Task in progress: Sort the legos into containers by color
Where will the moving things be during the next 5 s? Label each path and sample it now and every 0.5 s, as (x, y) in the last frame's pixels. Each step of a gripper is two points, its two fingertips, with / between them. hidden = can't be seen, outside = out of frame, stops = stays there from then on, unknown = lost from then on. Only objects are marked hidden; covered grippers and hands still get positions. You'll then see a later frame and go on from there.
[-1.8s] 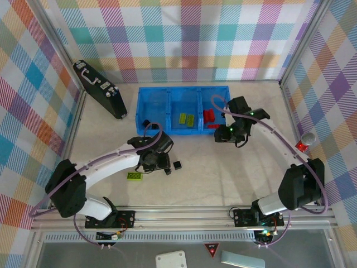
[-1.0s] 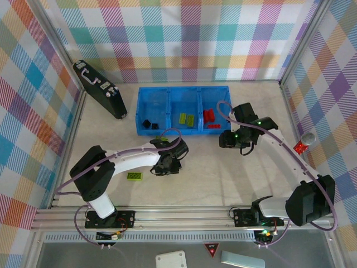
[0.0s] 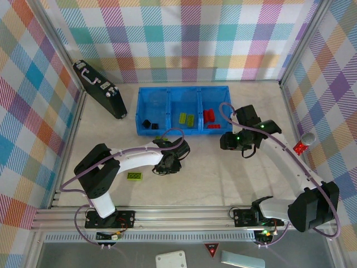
robot's left gripper: (165, 165)/(170, 165) (165, 165)/(170, 165) (163, 157)/(168, 156) (149, 138)/(154, 138) (149, 119)/(154, 118) (148, 110)/(152, 109) (147, 111)/(152, 110) (147, 111)/(152, 110) (146, 110)/(152, 110) (142, 104)/(149, 103) (139, 117)/(145, 116)
robot's right gripper: (225, 144)/(233, 144) (225, 145)/(233, 145) (225, 145)/(233, 145) (226, 147)/(234, 147) (228, 149)/(236, 149) (230, 151)/(239, 151) (231, 151)/(240, 152) (232, 152)/(241, 152) (232, 151)/(241, 152) (231, 151)/(240, 151) (227, 149)/(235, 150)

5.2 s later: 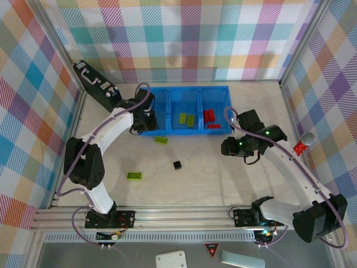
robot's left gripper: (143, 126)/(151, 124) (157, 143)/(167, 142) (167, 153)/(179, 151) (170, 161)/(180, 160) (172, 162)/(179, 162) (173, 162)/(179, 162) (168, 159)/(174, 159) (155, 151)/(162, 150) (148, 135)/(155, 134) (150, 118)/(156, 117) (151, 113)/(156, 112)

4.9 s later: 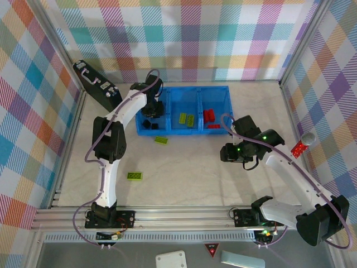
robot's left gripper: (151, 113)/(157, 112) (150, 116)/(156, 115) (150, 117)/(157, 117) (150, 117)/(157, 116) (147, 107)/(154, 106) (132, 110)/(139, 109) (107, 128)/(114, 125) (96, 140)/(102, 136) stops
robot's right gripper: (225, 156)/(233, 156) (225, 156)/(234, 156) (225, 156)/(234, 156) (225, 156)/(234, 156) (221, 154)/(229, 154) (204, 149)/(213, 148) (177, 152)/(185, 149) (148, 170)/(153, 162) (138, 179)/(140, 169) (136, 186)/(137, 172) (132, 183)/(134, 171)

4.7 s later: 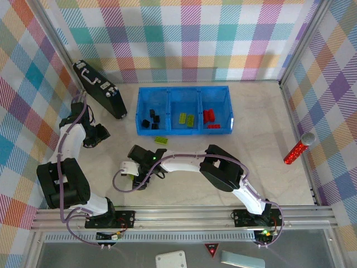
green lego brick: (134, 176) (130, 177) (127, 177) (135, 173) (156, 154) (171, 138) hidden hidden hidden hidden hidden
robot's right gripper: (134, 184)/(135, 171) (132, 182)/(133, 172) (132, 180)/(133, 175) (136, 179)/(137, 175) (158, 161)/(160, 158) (183, 136)/(186, 134) (182, 122)/(185, 121) (178, 115)/(181, 114) stops

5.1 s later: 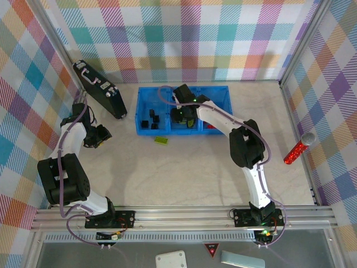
green lego brick: (161, 140) (161, 140) (161, 140) (161, 140) (162, 141) (161, 140) (160, 141) (161, 142) (164, 142) (167, 136) (172, 128)
robot's left gripper: (98, 142)/(104, 138) (98, 142)/(104, 138) (98, 142)/(104, 138) (98, 142)/(104, 138) (98, 142)/(104, 138) (98, 142)/(104, 138) (98, 142)/(103, 138) (98, 142)/(103, 138) (99, 142)/(105, 137) (106, 133)/(111, 129) (112, 125)/(118, 123)
robot's right gripper: (175, 117)/(181, 115) (171, 136)/(177, 132) (170, 143)/(176, 136) (170, 149)/(174, 137) (168, 147)/(172, 134) (165, 144)/(168, 134) (164, 144)/(166, 137) (164, 144)/(165, 139) (168, 146)/(169, 141) (171, 139)/(173, 134) (175, 132)/(180, 128)

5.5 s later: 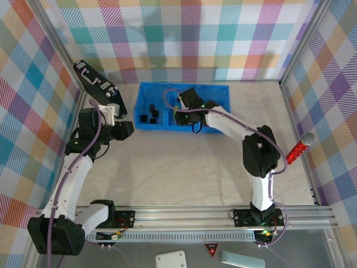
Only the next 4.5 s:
robot's left gripper: (120, 123)/(128, 122) (127, 124)/(137, 126) (134, 126)/(144, 131) (136, 127)/(146, 133) (137, 127)/(147, 133) (132, 126)/(143, 131) (121, 128)/(135, 129) (107, 140)/(128, 137) (107, 140)/(126, 137) (111, 136)/(130, 133)
robot's right gripper: (180, 117)/(186, 116) (181, 106)/(186, 106) (182, 105)/(188, 105) (183, 103)/(189, 103) (181, 102)/(191, 102) (187, 103)/(199, 102) (208, 123)/(228, 117) (234, 140)/(254, 138) (241, 132)/(261, 133) (238, 130)/(257, 130)

